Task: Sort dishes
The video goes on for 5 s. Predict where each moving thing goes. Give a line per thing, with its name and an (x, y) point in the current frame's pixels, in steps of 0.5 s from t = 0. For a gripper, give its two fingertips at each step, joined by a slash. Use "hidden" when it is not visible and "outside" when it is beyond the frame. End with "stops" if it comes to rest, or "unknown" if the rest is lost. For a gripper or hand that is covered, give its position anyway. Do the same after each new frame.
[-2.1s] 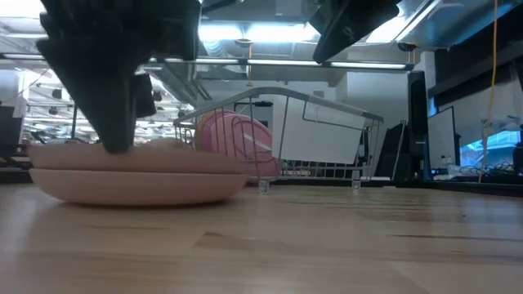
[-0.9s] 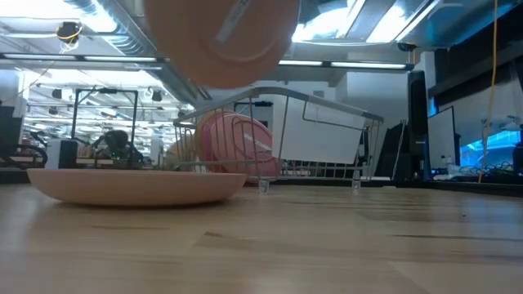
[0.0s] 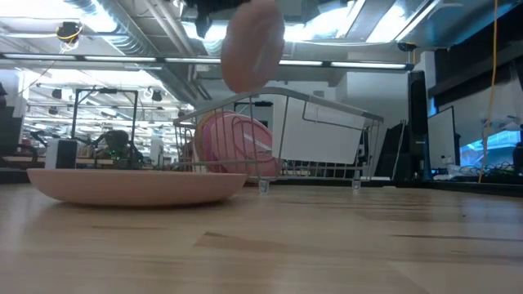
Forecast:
pink plate: (253, 45) (253, 91) (260, 95) (260, 102) (261, 106) (266, 106) (265, 109) (258, 114) (256, 130) (255, 139) (254, 145)
robot's left gripper: outside (251, 46)/(251, 46) (258, 49)/(258, 49) (255, 57)/(255, 57) (259, 71)/(259, 71) (264, 59)/(264, 59) (259, 68)/(259, 68) (255, 74)/(255, 74) (242, 87)/(242, 87) (225, 108)/(225, 108) (221, 109)/(224, 101)
robot's right gripper: (344, 3)/(345, 2) (335, 45)/(336, 45) (328, 88)/(329, 87) (325, 95)/(326, 94) stops

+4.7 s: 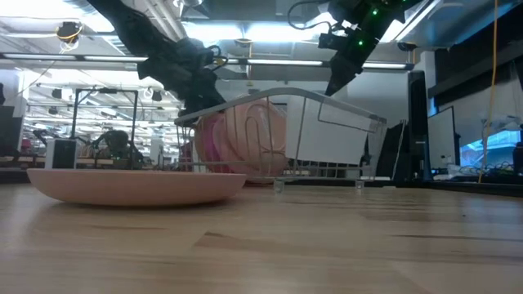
pink plate: (137, 186) (137, 186) (137, 186) (137, 186) (134, 186) (135, 186) (160, 185) (173, 183) (176, 167) (178, 126) (197, 49)
robot's left gripper: (225, 110)/(226, 106) (213, 98)/(216, 91) (173, 65)/(174, 56) (139, 63)/(139, 51) (101, 163)/(88, 150) (63, 197)/(28, 186) (118, 194)/(103, 195) (136, 190)/(128, 192) (141, 189)/(135, 190) (151, 158)/(150, 158) outside
robot's right gripper: (327, 96)/(328, 95) (329, 98)/(330, 97) (333, 100)/(333, 100) (332, 101)/(333, 101) (339, 105)/(339, 105) (339, 105)/(339, 105) (339, 105)/(339, 105) (339, 105)/(339, 105) (339, 105)/(339, 105) (339, 102)/(340, 102) (347, 70)/(348, 70)

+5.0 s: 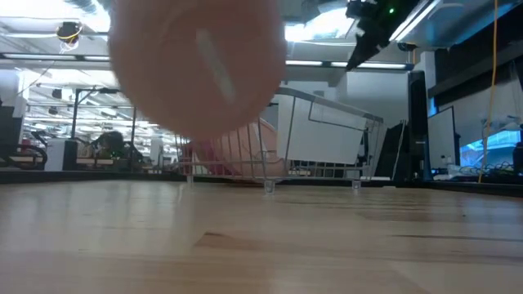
pink plate: (197, 49) (245, 2) (263, 18) (256, 55) (264, 99) (262, 114) (256, 127) (251, 140) (253, 145) (256, 149) (256, 149)
robot's left gripper: outside outside outside (242, 8)/(242, 8) (255, 58)/(255, 58) (253, 73)/(253, 73) (248, 97)/(249, 90) (235, 114)/(237, 104) (234, 107)/(236, 102) (238, 79)/(240, 75) (162, 23)/(163, 18)
robot's right gripper: (347, 70)/(348, 70) (361, 49)/(362, 49) (361, 49)/(362, 49) (361, 49)/(362, 49) (361, 49)/(362, 49) (361, 49)/(362, 49) (361, 50)/(363, 50) (362, 51)/(363, 51) (363, 52)/(365, 52) (362, 49)/(363, 50) (390, 8)/(391, 11)

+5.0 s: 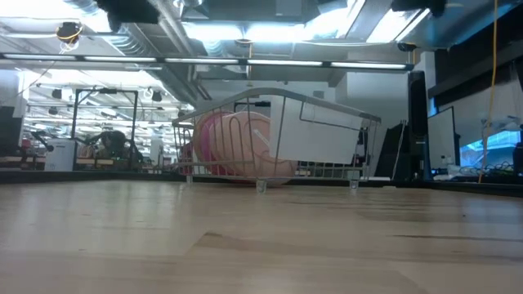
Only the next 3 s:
robot's left gripper: (162, 23)/(163, 18) (156, 71)/(154, 64) (154, 90)/(152, 84) (152, 106)/(151, 101) (147, 120)/(146, 116) stops
robot's right gripper: (390, 8)/(391, 11) (391, 52)/(390, 56) (392, 84)/(390, 88) (393, 104)/(392, 106) (400, 130)/(399, 131) (401, 131)/(400, 132) (400, 107)/(399, 108)

